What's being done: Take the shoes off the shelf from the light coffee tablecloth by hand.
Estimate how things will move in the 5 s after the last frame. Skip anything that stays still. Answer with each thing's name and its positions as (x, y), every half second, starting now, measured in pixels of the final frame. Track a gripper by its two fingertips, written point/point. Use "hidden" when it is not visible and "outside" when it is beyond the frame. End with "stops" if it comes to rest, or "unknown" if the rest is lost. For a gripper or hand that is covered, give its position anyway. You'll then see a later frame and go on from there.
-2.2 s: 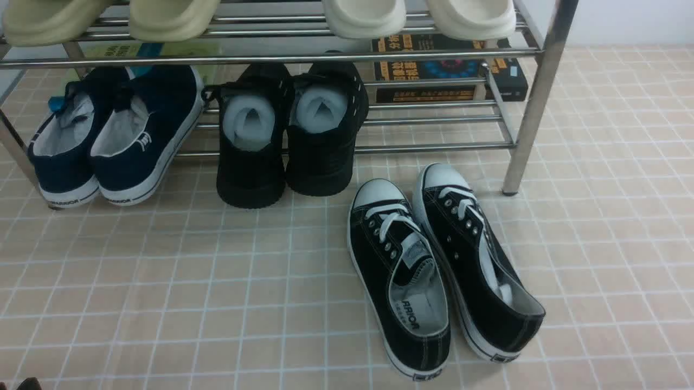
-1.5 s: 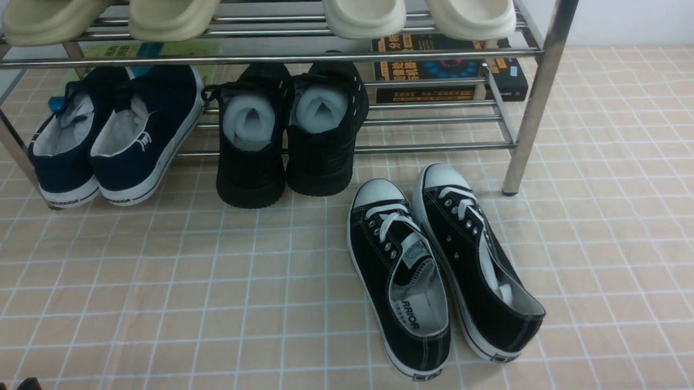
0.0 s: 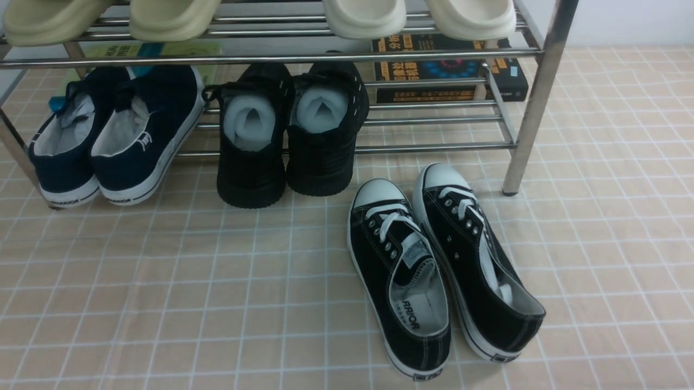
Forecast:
navy slip-on shoe: (76, 138) (76, 138) (76, 138) (76, 138) (79, 140) (54, 150) (25, 176) (21, 253) (41, 277) (49, 291) (49, 290)
robot's left gripper: outside outside outside (9, 145)/(37, 130) (34, 170)/(59, 154) (29, 165)/(33, 164) outside outside outside outside (93, 143)/(118, 134)

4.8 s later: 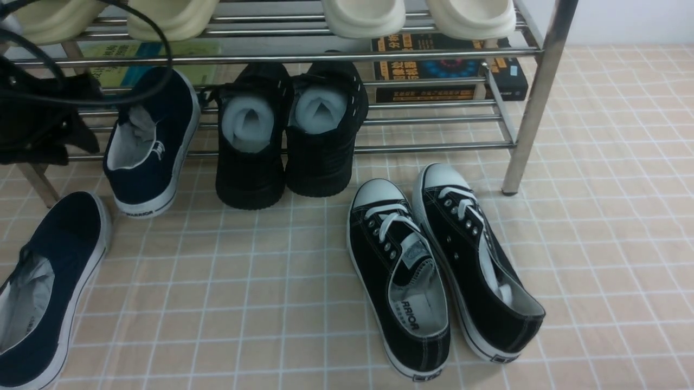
navy slip-on shoe: (152, 141) (152, 141) (144, 165) (143, 222) (138, 252) (133, 276) (128, 295) stops
robot's left gripper: (64, 156)/(91, 144) (112, 164)/(134, 156) (113, 180)/(115, 179) (112, 265)/(114, 264) (106, 300)/(108, 299) (97, 311)/(100, 310) (67, 295)/(89, 291) outside outside (13, 354)/(16, 354) (9, 372)/(13, 372)

